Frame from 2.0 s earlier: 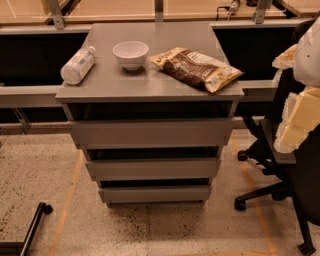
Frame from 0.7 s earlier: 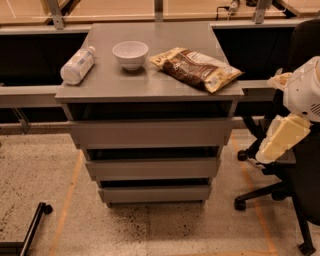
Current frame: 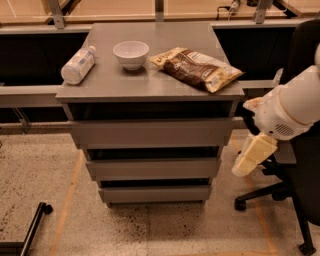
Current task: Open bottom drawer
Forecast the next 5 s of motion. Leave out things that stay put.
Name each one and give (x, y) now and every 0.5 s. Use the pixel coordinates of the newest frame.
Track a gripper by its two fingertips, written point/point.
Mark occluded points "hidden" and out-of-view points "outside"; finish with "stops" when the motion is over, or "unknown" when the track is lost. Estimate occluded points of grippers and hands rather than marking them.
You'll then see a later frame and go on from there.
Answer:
white gripper with yellow fingers: (236, 172)/(245, 105) (219, 179)/(230, 117) (212, 181)/(225, 122) (206, 184)/(221, 128) (199, 190)/(215, 138) (191, 196)/(209, 148) (187, 201)/(207, 155) (187, 206)/(208, 164) (187, 208)/(207, 168) (185, 210)/(206, 171) (181, 209)/(202, 174)

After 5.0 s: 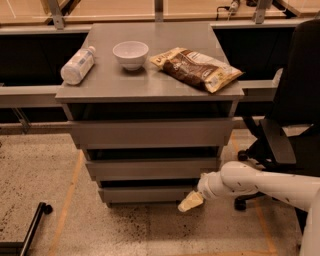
white gripper with yellow fingers: (181, 209)/(202, 174) (180, 210)/(202, 177) (179, 209)/(202, 179) (178, 207)/(201, 180) (177, 203)/(198, 179) (175, 201)/(196, 179) (174, 200)/(194, 179) (174, 197)/(193, 179) (173, 199)/(193, 180) (171, 199)/(191, 181) (171, 197)/(190, 182)

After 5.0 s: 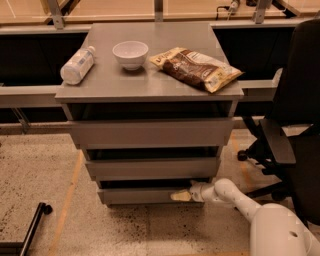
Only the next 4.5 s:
grey bottom drawer: (154, 192) (155, 196) (155, 205) (155, 211) (156, 212) (156, 213) stops
white gripper with yellow fingers: (171, 197)/(190, 182) (177, 197)/(187, 189) (182, 210)/(188, 204) (177, 213)/(190, 204) (173, 221)/(192, 209) (173, 228)/(193, 216) (173, 232)/(193, 219) (176, 235)/(194, 220) (177, 237)/(195, 220) (178, 238)/(195, 220)

